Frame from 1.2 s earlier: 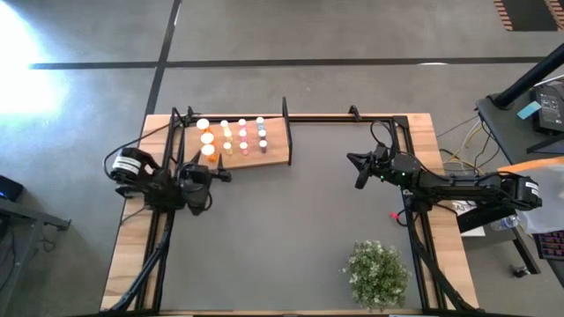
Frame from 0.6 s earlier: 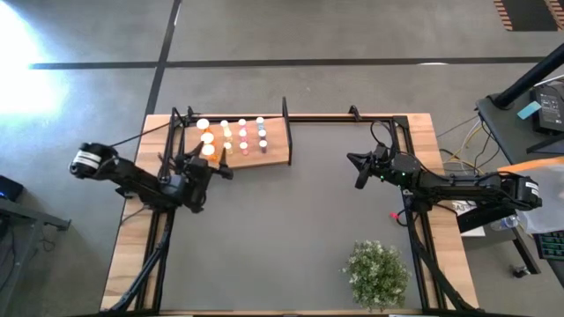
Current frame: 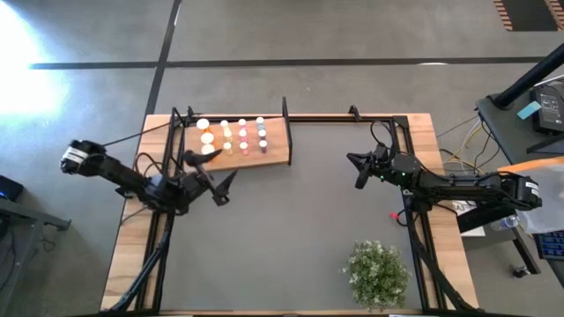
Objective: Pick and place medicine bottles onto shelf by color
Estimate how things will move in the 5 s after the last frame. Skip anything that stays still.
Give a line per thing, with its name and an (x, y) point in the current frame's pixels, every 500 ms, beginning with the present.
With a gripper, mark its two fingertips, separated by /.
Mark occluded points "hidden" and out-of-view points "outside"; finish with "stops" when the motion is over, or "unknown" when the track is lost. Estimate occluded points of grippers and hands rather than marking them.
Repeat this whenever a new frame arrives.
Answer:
robot's left gripper: (220, 149)/(235, 167) (212, 146)/(226, 163) (219, 150)/(234, 168) (215, 151)/(227, 169) (206, 149)/(218, 167) (204, 152)/(215, 169) (207, 154)/(218, 172) (209, 156)/(220, 174) (212, 158)/(222, 176) (214, 159)/(224, 178) (216, 161)/(225, 179)
robot's right gripper: (348, 152)/(348, 152) (348, 152)/(348, 152) (348, 152)/(348, 152) (348, 152)/(348, 152) (348, 152)/(348, 152) (348, 152)/(348, 152) (348, 152)/(348, 152) (348, 152)/(348, 152) (348, 152)/(348, 152) (355, 147)/(355, 147) (371, 140)/(371, 140)

